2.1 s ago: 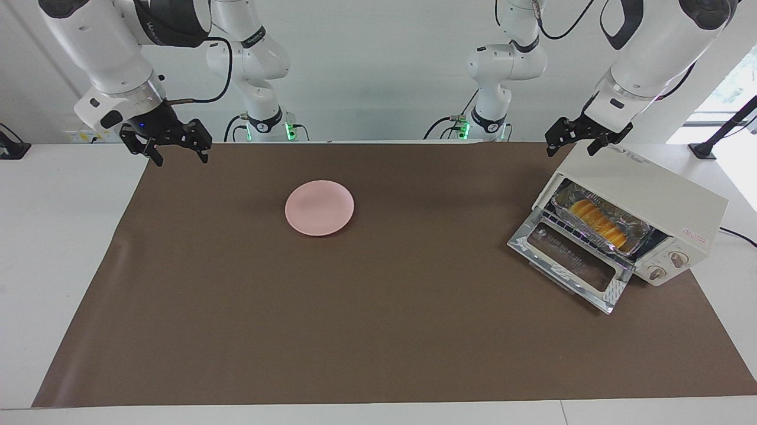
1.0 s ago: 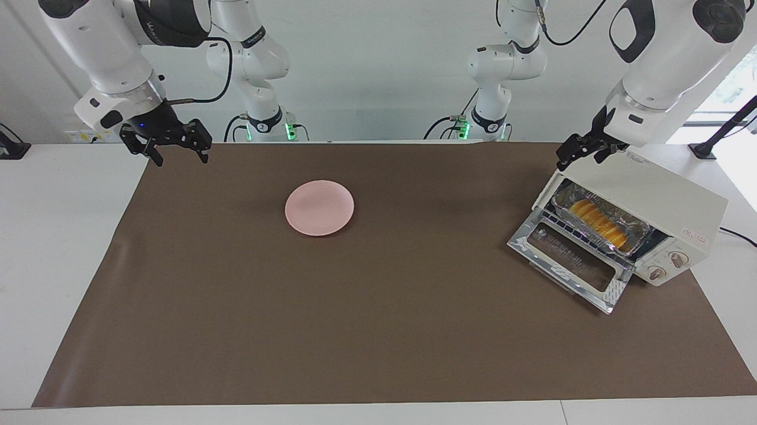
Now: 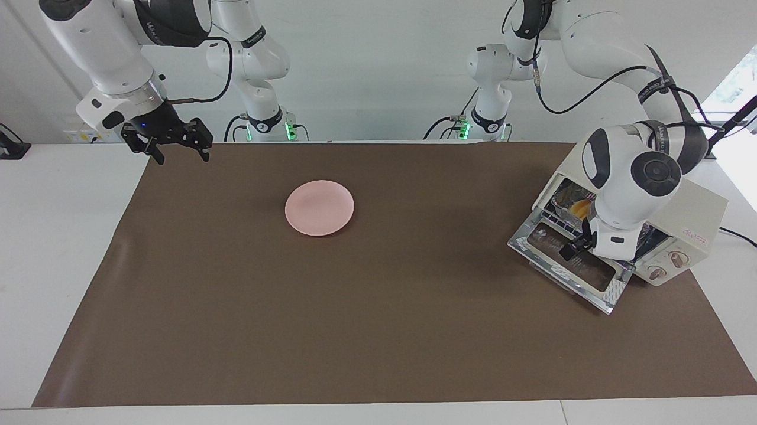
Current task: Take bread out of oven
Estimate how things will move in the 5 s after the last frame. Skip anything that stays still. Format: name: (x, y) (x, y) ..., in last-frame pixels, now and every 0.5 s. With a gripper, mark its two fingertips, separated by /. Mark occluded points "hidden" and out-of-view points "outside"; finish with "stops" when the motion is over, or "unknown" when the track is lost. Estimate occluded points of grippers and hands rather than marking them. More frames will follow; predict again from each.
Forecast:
foil tray: (598, 221) (598, 221) (598, 221) (597, 221) (591, 228) (557, 239) (482, 241) (413, 233) (402, 233) stops
yellow ridged bread loaf: (598, 223) (598, 223) (598, 223) (597, 225) (589, 233) (552, 243) (476, 245) (406, 236) (397, 240) stops
robot's left gripper: (569, 256)/(597, 237) (571, 247)/(600, 228) (564, 244)/(592, 225) (566, 246)/(589, 230) (577, 239)/(577, 239) (530, 254)/(530, 253) (441, 245)/(442, 245) (384, 232)/(385, 232) (381, 236)/(399, 236) (478, 209)/(512, 202) (525, 159)/(561, 155)
robot's right gripper: (164, 161)/(205, 158) (164, 161)/(205, 158) (163, 160)/(205, 158) (163, 160)/(205, 158) (163, 160)/(205, 158) (163, 160)/(205, 158) (162, 160)/(204, 158) (162, 160)/(203, 158) (163, 161)/(205, 158) (214, 177)/(254, 175) (293, 212)/(331, 211)

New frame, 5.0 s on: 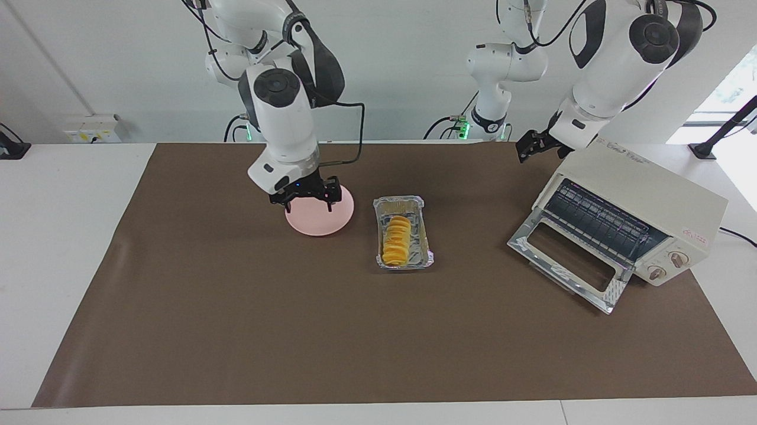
foil tray: (402, 233) (402, 233) (402, 233) (402, 233) (401, 234) (370, 247) (315, 270) (301, 283) (299, 292) stops
yellow ridged bread loaf: (397, 240) (397, 240) (397, 240) (397, 240) (396, 241) (365, 255) (312, 278) (299, 291) (297, 299) stops
robot's left gripper: (525, 161)/(560, 156) (543, 158)/(580, 154) stops
robot's right gripper: (289, 210)/(327, 209) (346, 240)/(380, 242) (359, 253)/(392, 254) (367, 257)/(386, 258) (377, 257)/(378, 257) (364, 259)/(365, 259) (283, 293)/(284, 293) (268, 314)/(269, 314) (263, 314)/(279, 314) (258, 298)/(294, 298) (277, 297)/(313, 297)

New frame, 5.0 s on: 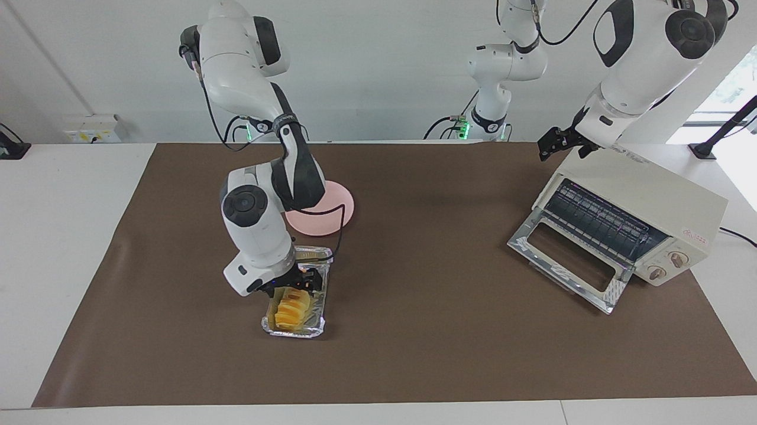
yellow ridged bread loaf: (297, 299) (297, 299) (301, 300) (301, 297) (297, 286) (297, 252) (298, 228) (311, 208) (318, 205) stops
robot's right gripper: (277, 297)/(313, 297) (282, 300)/(314, 300) (297, 303)/(304, 303) (298, 301)/(301, 301) (295, 292)/(298, 292) (293, 250)/(297, 250) (302, 211)/(305, 211) (309, 207)/(312, 207) (316, 208)/(319, 208) (308, 208)/(327, 208) (263, 206)/(298, 208)

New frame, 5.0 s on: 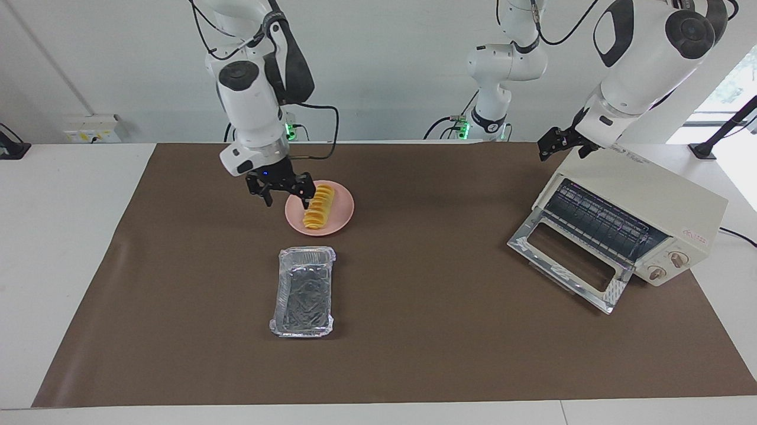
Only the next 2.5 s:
robot's right gripper: (270, 205)/(304, 208) (197, 183)/(238, 181) (162, 140)/(206, 137) (149, 140)/(195, 136) (154, 152)/(198, 149) (154, 153)/(199, 149)

